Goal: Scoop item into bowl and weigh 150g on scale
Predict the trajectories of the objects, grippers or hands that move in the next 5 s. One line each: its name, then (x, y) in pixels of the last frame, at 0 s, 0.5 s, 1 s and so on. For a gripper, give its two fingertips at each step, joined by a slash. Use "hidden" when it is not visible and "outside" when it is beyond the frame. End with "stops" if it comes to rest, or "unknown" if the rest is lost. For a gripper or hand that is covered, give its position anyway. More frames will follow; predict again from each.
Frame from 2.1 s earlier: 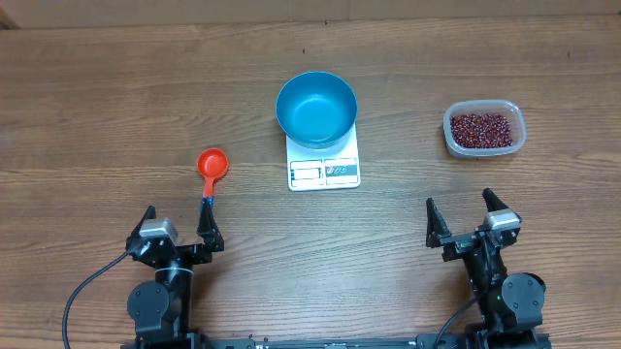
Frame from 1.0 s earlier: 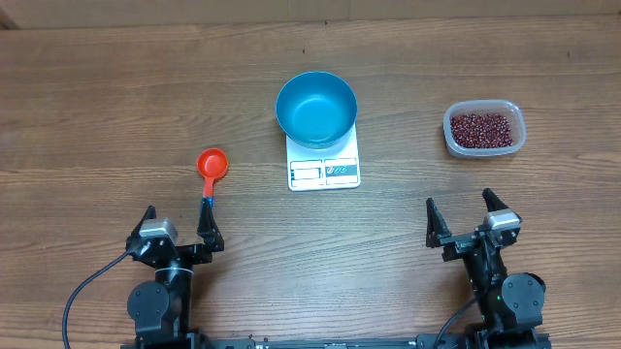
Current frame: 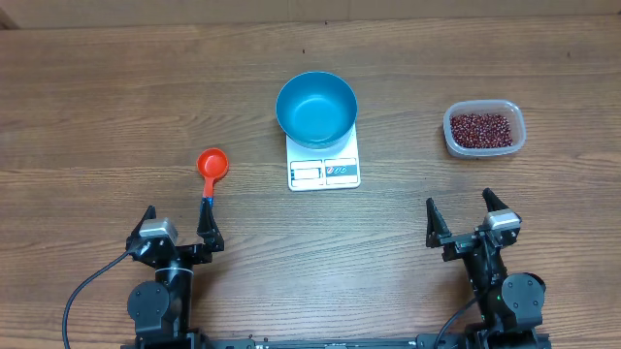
robot's left gripper: (155, 208)/(205, 202) (152, 206)/(203, 200) (129, 202)/(187, 194) (81, 180)/(151, 165) (86, 149)/(154, 137) (106, 139)/(167, 133) (126, 156)/(181, 152) (147, 171)/(197, 167) (160, 184)/(206, 178) (167, 177)/(211, 170) (167, 172)/(210, 165)

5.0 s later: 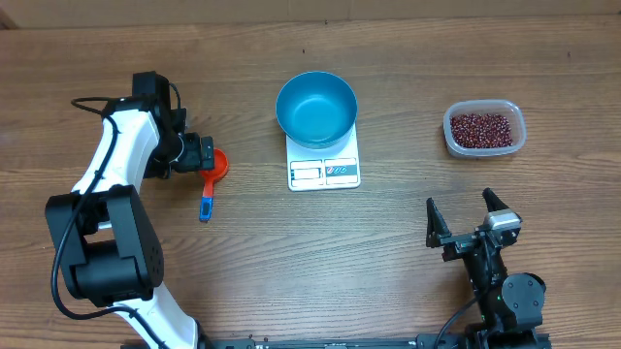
red scoop with blue handle tip: (211, 177) (211, 177) (211, 177) (211, 177) (211, 177) (211, 179) (209, 180) (206, 180) (205, 181) (199, 168) (195, 156)
robot's left gripper: (167, 172)/(210, 165) (168, 172)/(211, 165) (168, 170)/(211, 163) (170, 174)/(213, 168) (171, 176)/(214, 170) (172, 178)/(214, 172) (174, 176)/(212, 170) (191, 172)/(201, 171) (198, 175)/(198, 175) (187, 153)/(187, 153) (170, 161)/(170, 161)

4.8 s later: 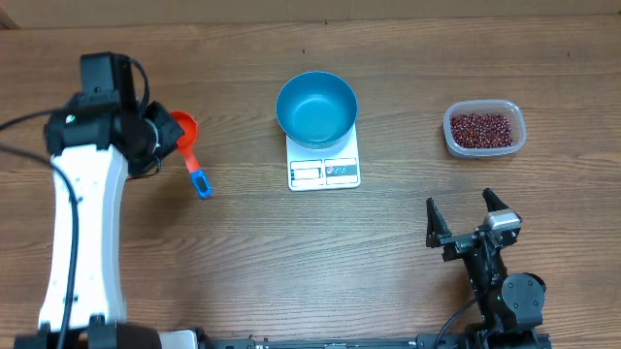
red scoop with blue handle tip: (188, 146) (205, 170) (210, 178) (211, 180) (211, 180) (211, 179) (211, 179) (224, 177) (247, 174) (269, 170) (283, 166)
robot's left gripper: (170, 143)/(170, 143) (188, 179)/(189, 178) (194, 190)/(194, 190) (194, 193)/(194, 193) (194, 193)/(194, 193) (193, 193)/(193, 193) (193, 193)/(193, 192) (193, 193)/(193, 193) (202, 191)/(202, 191) (250, 179)/(250, 178) (270, 184)/(270, 183)
robot's right gripper: (431, 201)/(483, 191) (431, 201)/(483, 191) (432, 201)/(483, 191) (432, 200)/(483, 191) (433, 200)/(483, 192) (441, 208)/(489, 202) (427, 195)/(474, 190) (375, 180)/(396, 189) (370, 159)/(383, 172) (341, 178)/(354, 184) (326, 175)/(343, 178)

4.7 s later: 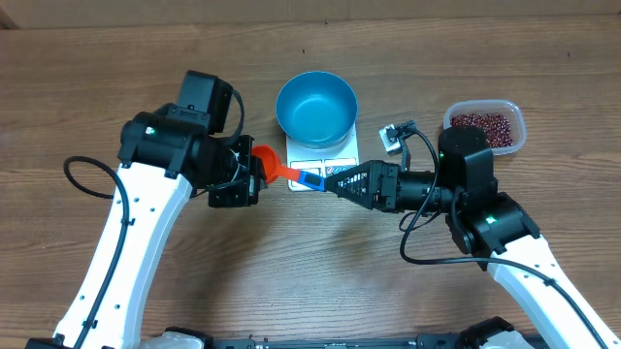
red scoop with blue handle tip: (278, 169) (286, 164) (294, 161) (301, 158) (307, 153) (312, 152) (318, 154) (357, 156) (417, 164) (476, 178) (491, 183)
robot's left gripper: (264, 184)/(264, 184) (276, 183)/(276, 182) (282, 178)/(282, 177) (292, 172)/(292, 172) (297, 170)/(297, 170) (300, 169)/(300, 169) (306, 192)/(304, 137) (285, 185)/(304, 131) (259, 184)/(305, 159) (231, 178)/(275, 169) (251, 162)/(251, 162)
robot's right gripper: (328, 184)/(344, 188) (323, 169)/(338, 174) (322, 170)/(333, 175) (322, 164)/(333, 169) (324, 160)/(332, 164) (328, 161)/(330, 162) (331, 160)/(331, 160) (365, 164)/(365, 164) (443, 179)/(443, 179) (483, 192)/(483, 192) (490, 193)/(490, 193)

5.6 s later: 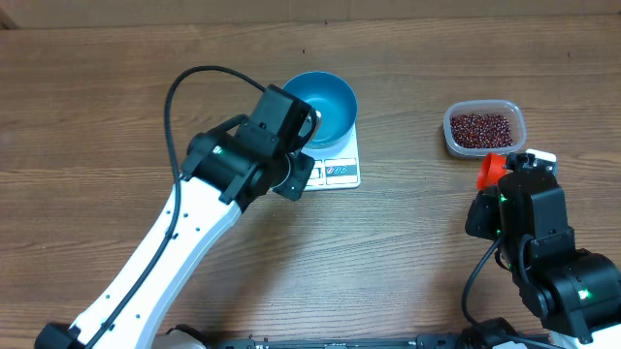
robot's left gripper: (291, 167)/(291, 168) (319, 163)/(319, 163) (326, 169)/(326, 169) (331, 161)/(332, 161) (334, 159)/(334, 159) (330, 171)/(330, 171) (332, 167)/(332, 167) (330, 175)/(331, 175) (331, 170)/(331, 170) stops

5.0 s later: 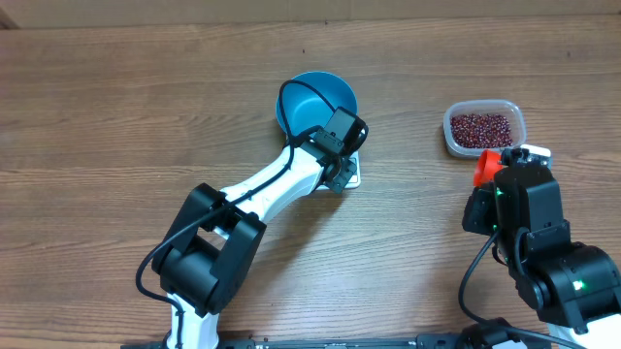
robot's left gripper: (332, 168)/(332, 168) (332, 168)/(332, 168) (332, 168)/(332, 168) (332, 168)/(332, 168) (332, 168)/(332, 168) (332, 168)/(332, 168) (332, 168)/(332, 168) (330, 169)/(330, 169) (325, 181)/(325, 181) (294, 159)/(334, 182) (251, 163)/(301, 183)

